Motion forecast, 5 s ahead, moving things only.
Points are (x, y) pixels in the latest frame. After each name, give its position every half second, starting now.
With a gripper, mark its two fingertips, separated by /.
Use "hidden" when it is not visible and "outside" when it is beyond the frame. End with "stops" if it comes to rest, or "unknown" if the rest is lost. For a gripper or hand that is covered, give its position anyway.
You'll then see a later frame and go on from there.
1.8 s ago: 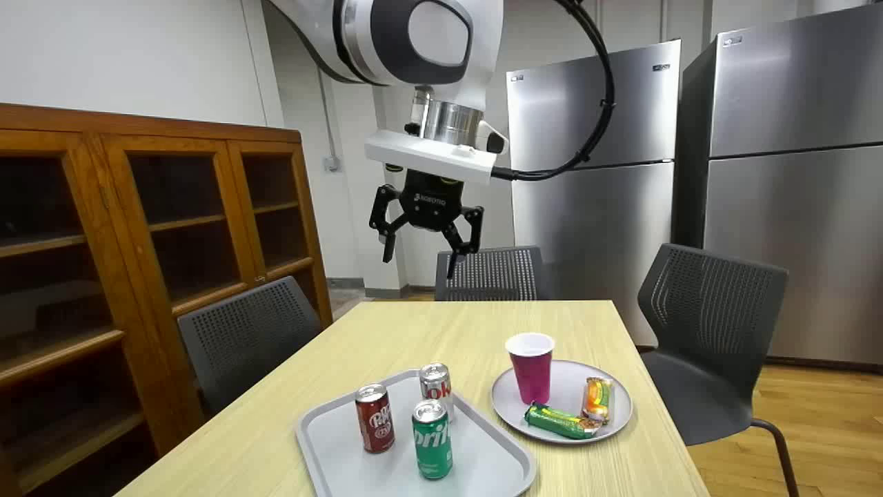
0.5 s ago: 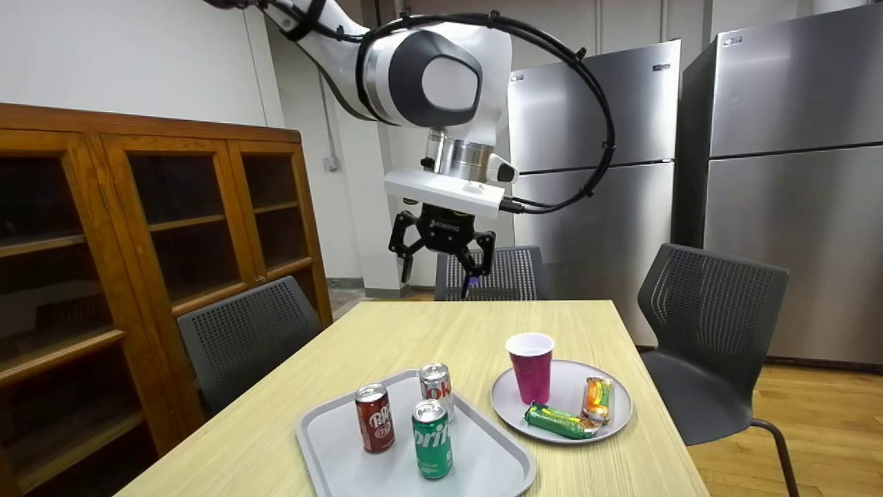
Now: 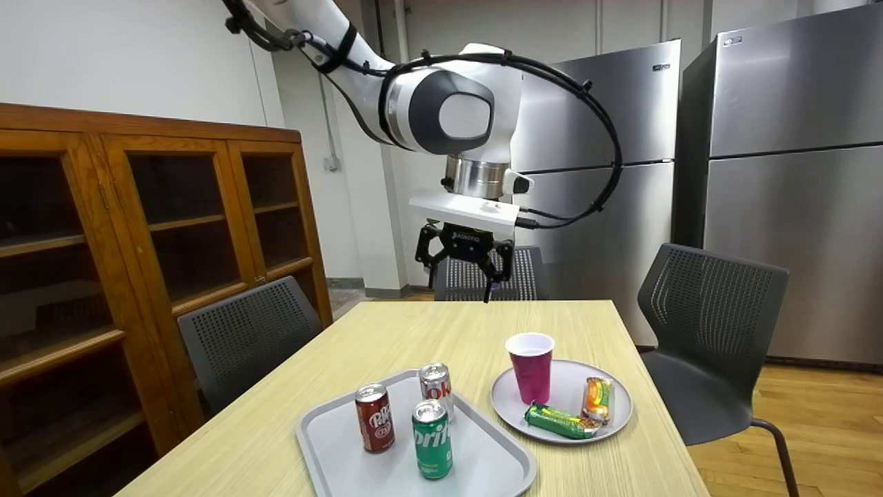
gripper: (487, 301)/(435, 290) (503, 307)/(455, 298) (517, 312)/(471, 305) (517, 313)/(471, 306) (523, 317)/(478, 312) (521, 329)/(477, 325) (527, 341)/(483, 337) (527, 343)/(484, 338) (529, 346)/(487, 342) (519, 350)/(501, 348) (517, 347)/(514, 347)

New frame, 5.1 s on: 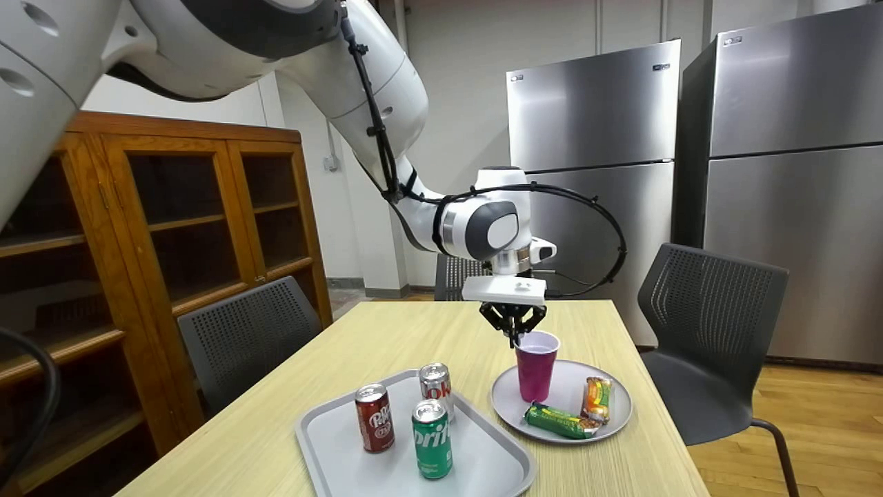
magenta plastic cup: (535, 364) (535, 361) (521, 340) (495, 340) (479, 341) (479, 342) (479, 347) (477, 354) stops
gripper: (518, 347)/(515, 347) (519, 341)/(516, 341) (507, 322)/(504, 322) (479, 322)/(477, 322) (462, 324)/(460, 325) (462, 326)/(460, 327) (463, 333)/(460, 334) (461, 338)/(459, 338) (468, 338)/(454, 341) (480, 323)/(445, 330) (481, 315)/(442, 318)

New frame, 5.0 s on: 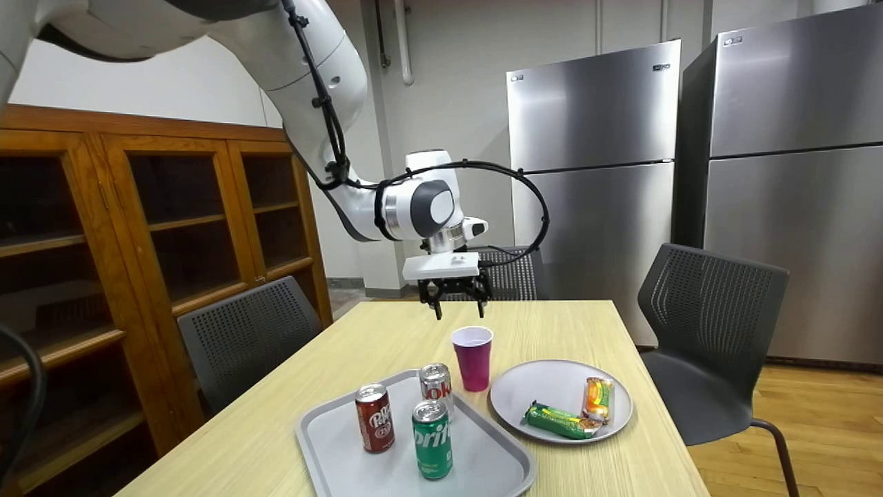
gripper: (481, 315)/(442, 318) (503, 314)/(461, 314) (510, 319)/(468, 317) (510, 319)/(468, 317) (528, 324)/(488, 319) (552, 340)/(515, 328) (550, 367)/(520, 349) (548, 379)/(522, 358) (548, 381)/(524, 360) (547, 400)/(530, 374) (553, 414)/(541, 386)

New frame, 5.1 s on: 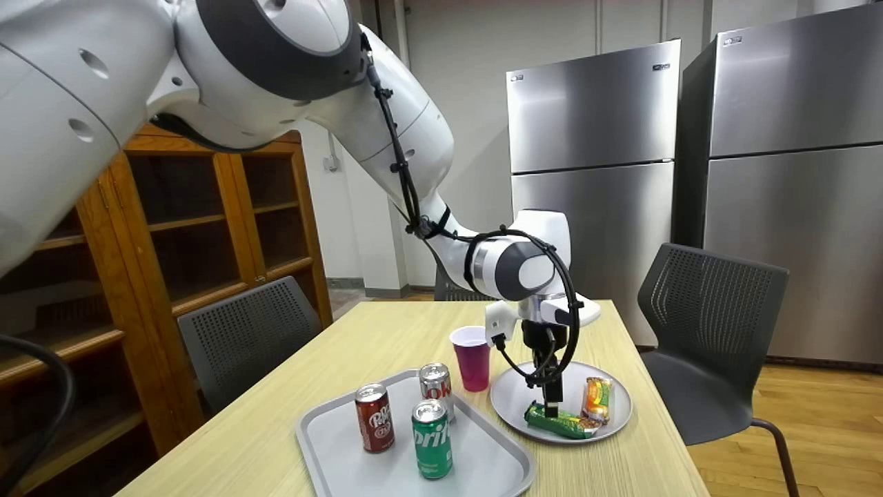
green granola bar: (560, 421) (560, 421) (562, 420) (564, 418) (572, 413) (581, 407) (589, 402) (597, 424) (600, 443) (600, 461) (600, 472)
gripper: (554, 417)/(542, 389) (556, 425)/(546, 397) (555, 426)/(548, 403) (554, 423)/(550, 410) (559, 423)/(554, 411) (568, 409)/(563, 397) (579, 409)/(573, 396) (589, 431)/(582, 415) (589, 452)/(582, 435) (588, 470)/(581, 453) (588, 481)/(581, 459)

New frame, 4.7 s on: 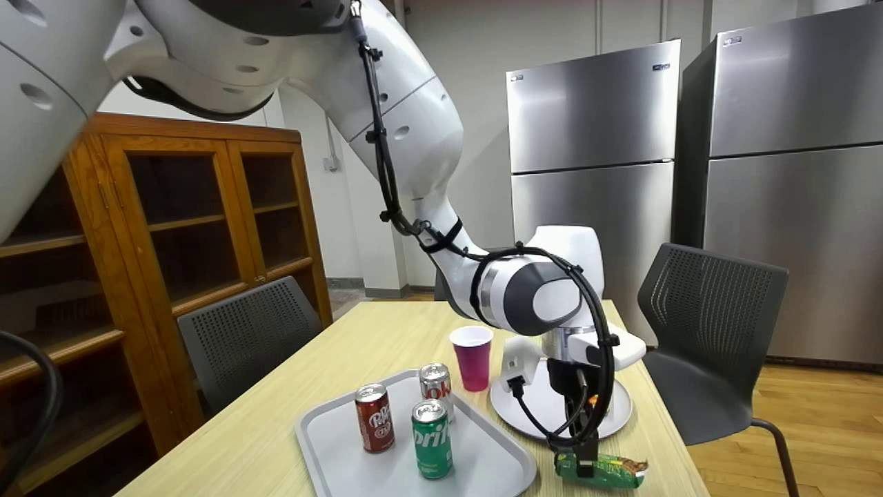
gripper: (588, 477)/(581, 459) (592, 478)/(580, 447) (598, 454)/(578, 417) (607, 444)/(567, 415) (611, 441)/(567, 414) (610, 442)/(566, 416) (605, 424)/(560, 403) (618, 408)/(567, 391) (627, 401)/(575, 390) (623, 399)/(573, 390) (620, 400)/(571, 391)

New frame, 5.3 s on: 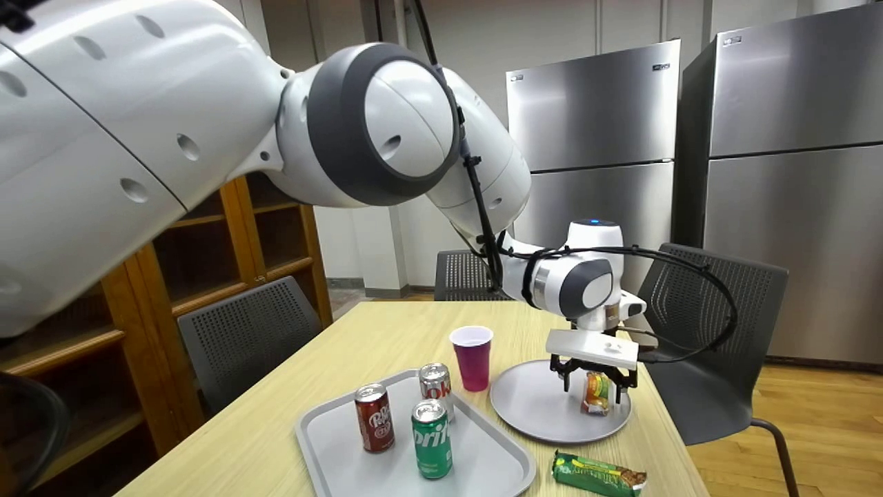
orange snack bar: (597, 393) (597, 393) (597, 393) (598, 387) (602, 374) (614, 369) (630, 383) (641, 400) (648, 418) (647, 433) (644, 438)
gripper: (618, 401)/(570, 392) (619, 397)/(572, 388) (609, 400)/(586, 396) (609, 398)/(588, 394) (614, 386)/(593, 382) (629, 380)/(607, 375) (647, 393)/(623, 387) (664, 410)/(638, 403) (670, 431)/(642, 422) (668, 447)/(640, 437) (666, 451)/(638, 441)

